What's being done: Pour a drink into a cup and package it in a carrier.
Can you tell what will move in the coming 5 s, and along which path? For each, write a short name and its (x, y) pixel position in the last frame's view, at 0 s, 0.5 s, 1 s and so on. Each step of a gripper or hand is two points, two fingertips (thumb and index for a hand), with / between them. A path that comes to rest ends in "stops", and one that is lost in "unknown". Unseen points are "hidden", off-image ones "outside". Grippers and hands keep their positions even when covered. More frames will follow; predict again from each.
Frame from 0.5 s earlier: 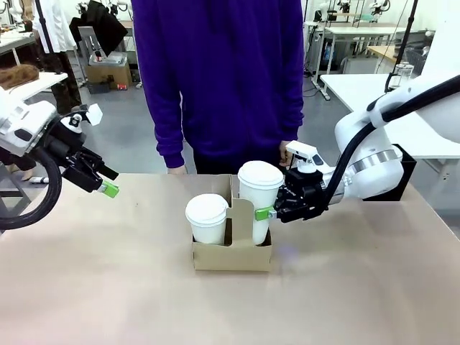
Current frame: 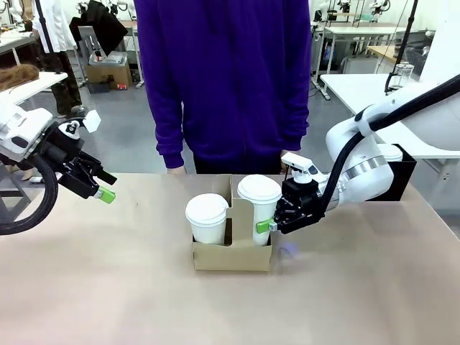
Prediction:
white lidded paper cup: (258, 214) (257, 218) (256, 221) (255, 225) (255, 225) (255, 225) (255, 225) (255, 225) (254, 222) (256, 190) (282, 146)
white lidded paper cup: (208, 226) (208, 226) (208, 226) (208, 226) (208, 226) (208, 226) (208, 226) (208, 226) (208, 224) (221, 193) (275, 154)
brown cardboard cup carrier: (232, 231) (232, 231) (232, 231) (232, 231) (232, 231) (232, 231) (232, 231) (232, 231) (231, 229) (238, 197) (279, 155)
hand on the left: (185, 180)/(180, 186) (193, 178)/(188, 183) (201, 175)/(195, 180) (208, 173)/(203, 178) (208, 173)/(203, 177) (206, 173)/(201, 176) (219, 160)/(215, 165) (234, 185)/(224, 190) (236, 191)/(228, 195) (249, 152)/(242, 157) (290, 113)/(282, 120)
hand on the right: (283, 166)/(285, 172) (290, 168)/(293, 174) (297, 171)/(301, 176) (304, 173)/(309, 178) (303, 174)/(308, 178) (300, 174)/(305, 178) (300, 173)/(305, 177) (302, 171)/(299, 173) (303, 169)/(298, 172) (297, 162)/(291, 165) outside
robot's right gripper: (239, 213)/(257, 228) (238, 221)/(257, 239) (244, 215)/(264, 235) (277, 195)/(292, 214) (356, 182)/(359, 191) (401, 204)/(393, 207) stops

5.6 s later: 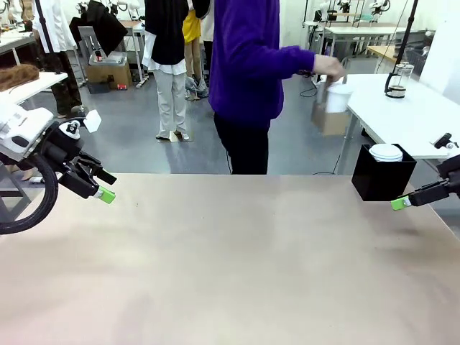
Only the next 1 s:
white lidded paper cup: (331, 103) (371, 98) (410, 93)
white lidded paper cup: (337, 107) (369, 101) (402, 95)
brown cardboard cup carrier: (331, 109) (369, 103) (407, 97)
hand on the left: (344, 75)/(337, 80) (385, 73)/(384, 76) (427, 71)/(431, 72)

